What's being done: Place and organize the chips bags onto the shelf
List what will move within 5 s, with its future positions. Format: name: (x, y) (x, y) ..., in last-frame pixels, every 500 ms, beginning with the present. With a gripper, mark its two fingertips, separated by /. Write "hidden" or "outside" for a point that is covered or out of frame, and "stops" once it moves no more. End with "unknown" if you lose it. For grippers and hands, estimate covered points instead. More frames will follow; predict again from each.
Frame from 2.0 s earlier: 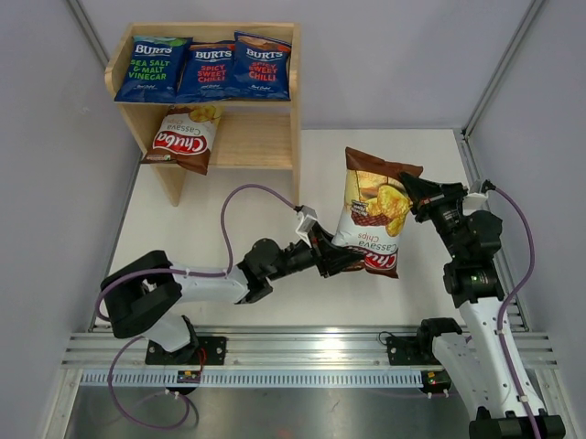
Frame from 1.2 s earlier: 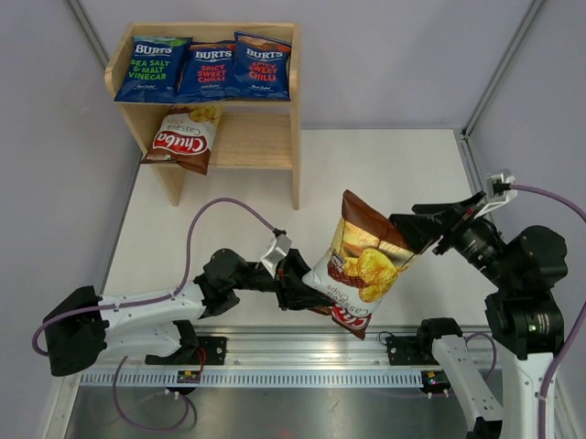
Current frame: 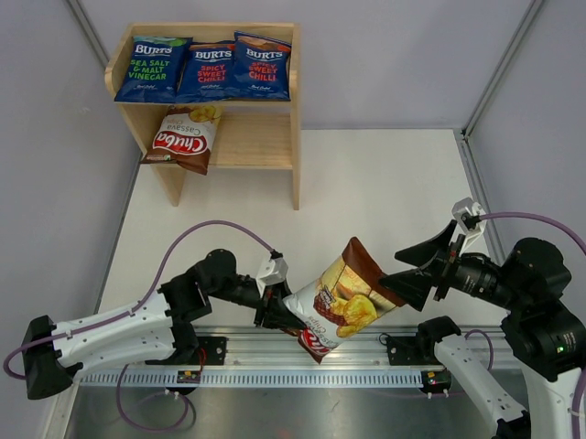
brown Chuba cassava chips bag: (342, 301) (347, 309) (348, 313) (360, 313) (360, 301) (360, 290) (354, 282) (346, 275) (337, 268) (320, 261) (280, 232)
robot's left gripper: (308, 319)/(306, 326) (312, 325)/(309, 333) (311, 330)/(307, 337) (315, 322)/(312, 330) (316, 303)/(315, 311) (322, 274)/(319, 312) (305, 261)/(305, 301) (310, 265)/(300, 306) (309, 271)/(297, 302) (296, 277)/(292, 294) (260, 256)/(262, 259)
robot's right gripper: (380, 278)/(396, 253) (381, 310)/(388, 276) (375, 305)/(380, 274) (378, 314)/(374, 290) (378, 303)/(379, 278) (383, 292)/(382, 271) (389, 281)/(388, 263) (395, 278)/(392, 262) (387, 252)/(385, 241) (382, 245)/(391, 217) (400, 228)/(423, 212)

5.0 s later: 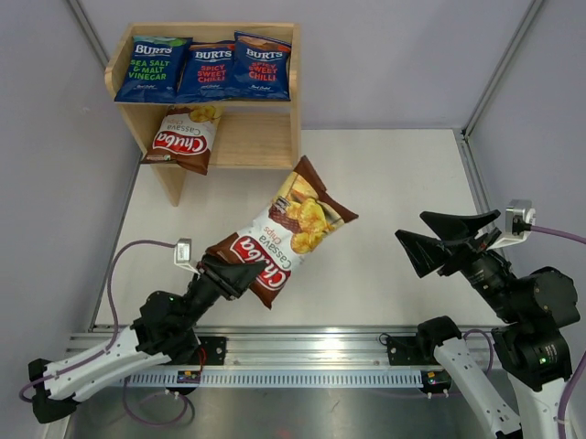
brown Chuba cassava chips bag: (282, 231) (245, 240) (220, 213) (211, 184) (219, 165) (241, 153) (257, 140) (262, 134) (259, 137) stops
robot's left gripper: (263, 257)/(264, 261) (233, 261)/(240, 257) (210, 241)/(215, 238) (218, 214)/(223, 211) (222, 193)/(227, 187) (240, 174)/(246, 167) (255, 155)/(260, 147) (261, 148)/(265, 140) (253, 161)/(265, 140) (241, 175)/(257, 154) (208, 210)/(233, 193)
robot's right gripper: (400, 229)/(423, 211) (399, 227)/(423, 212) (398, 226)/(423, 212) (394, 226)/(418, 212) (400, 235)/(422, 219) (400, 239)/(423, 222) (397, 245)/(417, 226) (395, 256)/(412, 232) (396, 258)/(413, 234) (394, 257)/(411, 234) (391, 231)/(418, 225)

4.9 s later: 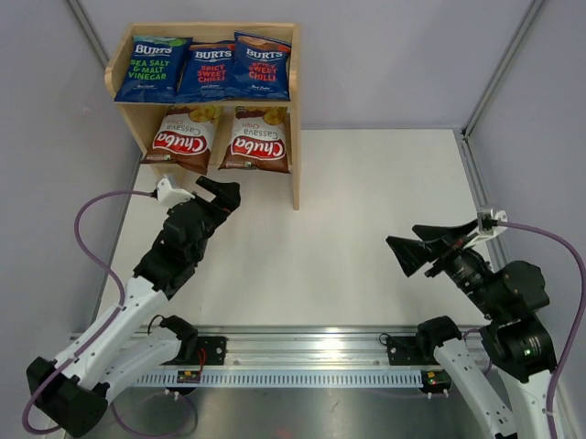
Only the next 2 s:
robot's left gripper: (214, 203)/(236, 184) (175, 224)/(213, 222) (148, 235)/(181, 225) (153, 237)/(189, 234) (150, 240)/(186, 237)
robot's right gripper: (390, 236)/(414, 225) (407, 225)/(441, 229) (413, 231)/(448, 235) (423, 235)/(460, 237) (423, 235)/(460, 237)

